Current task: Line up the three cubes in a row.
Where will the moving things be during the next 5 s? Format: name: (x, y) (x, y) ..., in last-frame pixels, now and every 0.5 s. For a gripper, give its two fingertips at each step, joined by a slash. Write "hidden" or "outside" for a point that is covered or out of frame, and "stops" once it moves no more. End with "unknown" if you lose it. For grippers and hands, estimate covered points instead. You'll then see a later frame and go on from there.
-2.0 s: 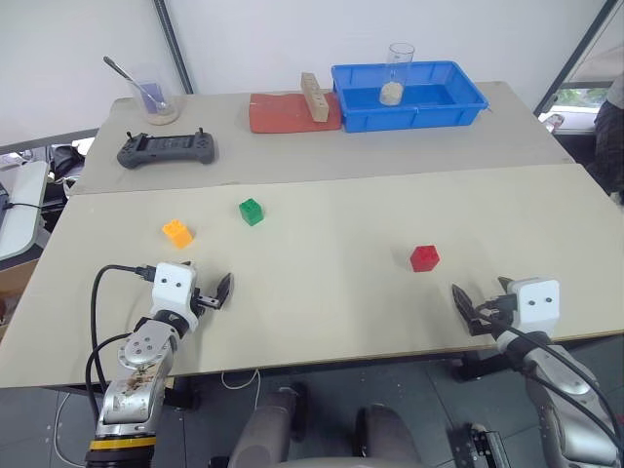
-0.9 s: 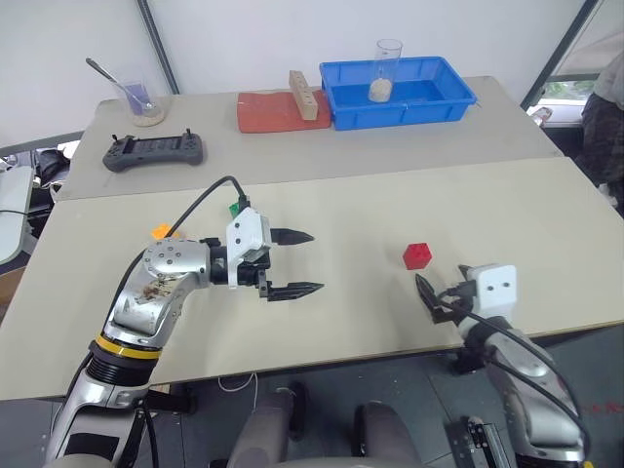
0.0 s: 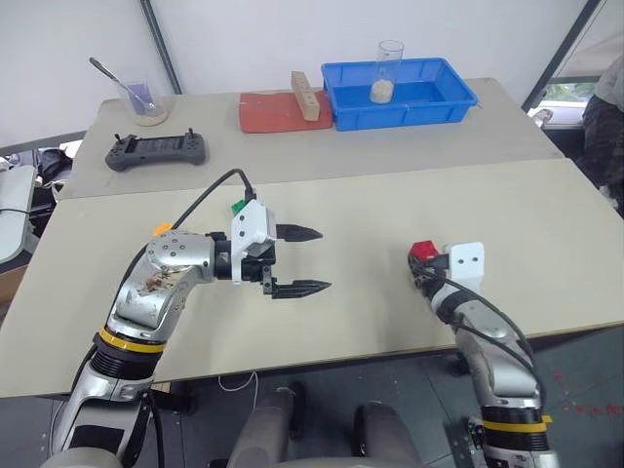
red cube: (423, 254) (411, 271) (395, 292) (393, 294) (395, 295) (405, 297) (409, 297) (408, 297) (403, 296) stops
green cube: (243, 212) (243, 212) (244, 212) (244, 213) (248, 212) (259, 209) (263, 208) (264, 203) (316, 273) (351, 293) (358, 292)
yellow cube: (168, 236) (168, 236) (169, 236) (169, 236) (173, 234) (187, 228) (191, 226) (189, 227) (182, 230) stops
left gripper: (324, 236)/(331, 284) (313, 255)/(320, 304) (305, 274)/(309, 325) (304, 280)/(308, 331) (250, 243)/(280, 267) (234, 222)/(269, 224) (248, 207)/(281, 211) (253, 205)/(271, 210) (306, 267)/(313, 284) (342, 284)/(345, 304) (350, 283)/(353, 303)
right gripper: (409, 254)/(433, 251) (398, 277)/(416, 265) (386, 305)/(394, 281) (390, 316)/(384, 276) (379, 299)/(383, 252) (362, 282)/(375, 237) (362, 276)/(377, 232) (361, 270)/(377, 226) (388, 310)/(395, 261) (403, 323)/(408, 273) (405, 321)/(411, 271)

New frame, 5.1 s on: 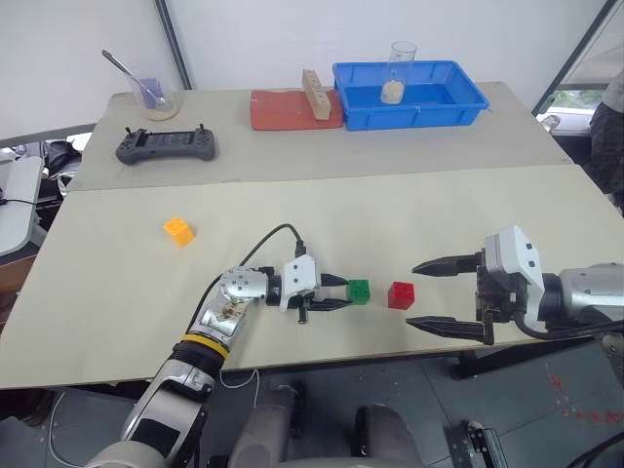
yellow cube: (178, 231) (178, 232) (178, 232) (178, 232) (180, 231) (179, 231) (178, 232) (178, 233) (201, 247) (247, 279) (283, 295)
left gripper: (350, 283)/(353, 302) (345, 281)/(352, 310) (341, 278)/(353, 319) (295, 272)/(316, 302) (199, 257)/(238, 266) (162, 241)/(204, 246) (170, 223)/(208, 236) (176, 223)/(207, 234) (203, 239)/(221, 249) (257, 270)/(266, 287) (297, 287)/(300, 308)
right gripper: (405, 320)/(411, 270) (402, 315)/(408, 265) (399, 310)/(405, 259) (385, 297)/(394, 247) (359, 275)/(371, 225) (346, 264)/(358, 216) (337, 244)/(351, 192) (326, 214)/(344, 158) (332, 226)/(349, 171) (346, 244)/(362, 191) (356, 262)/(372, 209)

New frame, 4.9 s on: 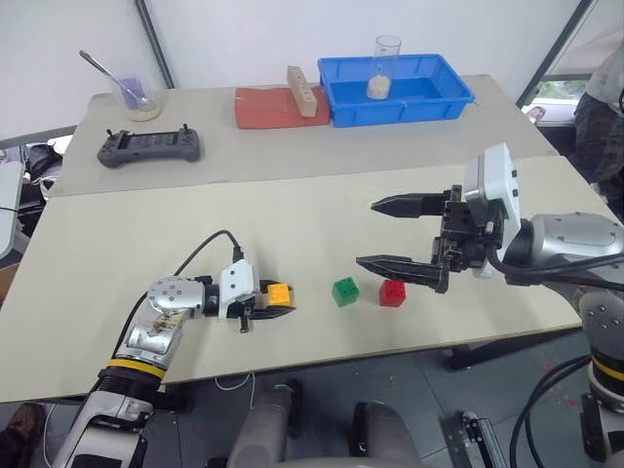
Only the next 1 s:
yellow cube: (279, 295) (300, 293) (304, 288)
left gripper: (293, 288)/(296, 308) (313, 286)/(316, 306) (317, 273)/(322, 314)
right gripper: (355, 259)/(371, 207) (363, 272)/(376, 218) (364, 274)/(377, 222)

